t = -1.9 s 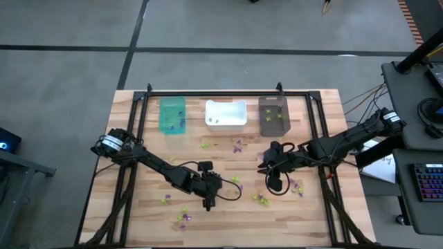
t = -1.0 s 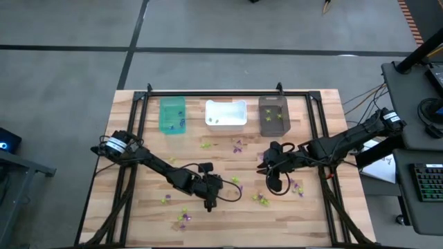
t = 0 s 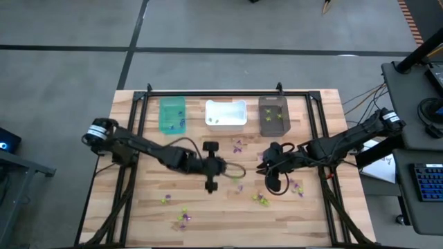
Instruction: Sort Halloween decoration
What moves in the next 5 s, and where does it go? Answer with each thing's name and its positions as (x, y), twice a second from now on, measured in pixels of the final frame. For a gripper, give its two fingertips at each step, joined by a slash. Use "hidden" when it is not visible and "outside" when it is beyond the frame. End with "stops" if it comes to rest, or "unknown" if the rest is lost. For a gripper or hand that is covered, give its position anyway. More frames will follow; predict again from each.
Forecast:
robot's left gripper: (226, 164)/(226, 164) (222, 115)/(222, 115) (218, 106)/(218, 106) (220, 113)/(220, 113) (220, 112)/(223, 116) (236, 124)/(238, 129) (236, 141)/(237, 147) (226, 149)/(226, 155) stops
robot's right gripper: (257, 172)/(257, 169) (255, 175)/(256, 172) (255, 173)/(256, 170) (255, 173)/(256, 170) (254, 169)/(255, 166) (253, 161)/(254, 158) (263, 163)/(265, 160) stops

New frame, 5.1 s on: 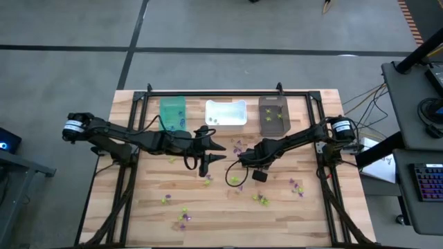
small purple decoration: hidden hidden hidden hidden hidden hidden hidden hidden hidden (215, 122) (194, 116)
robot's left gripper: (226, 150)/(226, 156) (226, 152)/(227, 158) (224, 151)/(225, 157) (224, 151)/(225, 157) (224, 151)/(225, 157) (224, 150)/(225, 156) (224, 150)/(225, 156) (224, 154)/(225, 160) (215, 153)/(215, 160) (191, 138)/(191, 144) (181, 133)/(181, 139)
robot's right gripper: (263, 162)/(263, 162) (260, 159)/(260, 159) (269, 157)/(269, 157) (266, 156)/(266, 156) (265, 159)/(269, 156) (263, 160)/(265, 158) (263, 160)/(263, 160) (253, 157)/(253, 157) (228, 149)/(228, 149) (217, 123)/(217, 123) (194, 114)/(194, 114)

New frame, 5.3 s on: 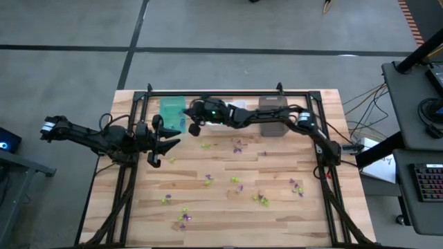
small purple decoration: (182, 111) (180, 116) (181, 122) stops
robot's left gripper: (181, 133)/(181, 139) (181, 134)/(181, 140) (183, 136)/(183, 142) (193, 146)/(193, 151) (199, 153)/(200, 158) (184, 160)/(187, 163) (172, 163)/(176, 166) (169, 157)/(174, 161) (170, 157)/(174, 160) (175, 160)/(175, 160) (180, 160)/(180, 160)
robot's right gripper: (184, 111)/(184, 111) (179, 116)/(180, 114) (187, 122)/(188, 117) (217, 144)/(217, 140) (234, 158)/(234, 155) (241, 158)/(241, 155) stops

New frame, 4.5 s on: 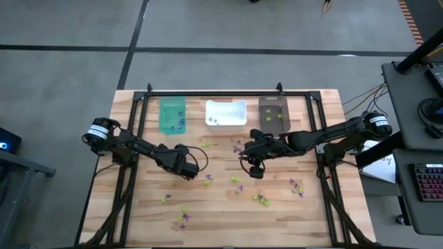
small green decoration: hidden hidden hidden hidden hidden hidden hidden (192, 163) (200, 163) (210, 164) (213, 165)
robot's left gripper: (175, 160)/(175, 160) (180, 160)/(180, 160) (192, 156)/(192, 156) (193, 171)/(193, 171) (188, 164)/(188, 166) (185, 160)/(187, 166) (186, 160)/(187, 164) (189, 162)/(189, 162) (199, 162)/(199, 162) (209, 164)/(209, 164) (213, 166)/(213, 166)
robot's right gripper: (239, 158)/(239, 155) (239, 158)/(239, 155) (233, 159)/(233, 156) (230, 161)/(230, 159) (229, 161)/(229, 158) (227, 160)/(227, 157) (228, 159)/(228, 156) (228, 159)/(228, 156) (224, 160)/(224, 157) (214, 164)/(214, 156) (214, 166)/(214, 160)

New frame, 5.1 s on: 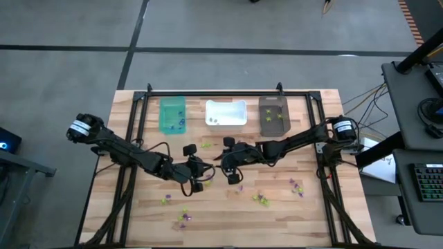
small green decoration: (214, 165) hidden hidden hidden hidden hidden hidden (270, 114) stops
robot's left gripper: (213, 166)/(213, 166) (212, 165)/(213, 166) (209, 160)/(210, 168) (209, 160)/(211, 169) (209, 160)/(211, 169) (209, 161)/(211, 169) (209, 164)/(211, 172) (199, 187)/(201, 193) (171, 191)/(172, 199) (168, 190)/(169, 198) (167, 190)/(168, 197)
robot's right gripper: (214, 165)/(214, 161) (214, 163)/(214, 163) (223, 155)/(223, 155) (269, 111)/(269, 111) (274, 113)/(274, 113) (272, 113)/(275, 111) (270, 110)/(275, 107) (260, 134)/(263, 130) (251, 156)/(252, 151) stops

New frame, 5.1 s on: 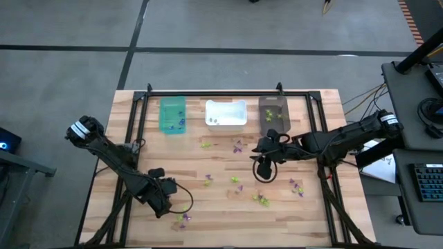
robot's left gripper: (167, 190)/(168, 197) (167, 192)/(168, 195) (168, 194)/(168, 194) (175, 180)/(175, 180) (182, 136)/(182, 136) (165, 106)/(165, 106) (168, 108)/(168, 108) (172, 110)/(172, 110) (172, 109)/(173, 110) (169, 104)/(172, 107) (181, 110)/(183, 113)

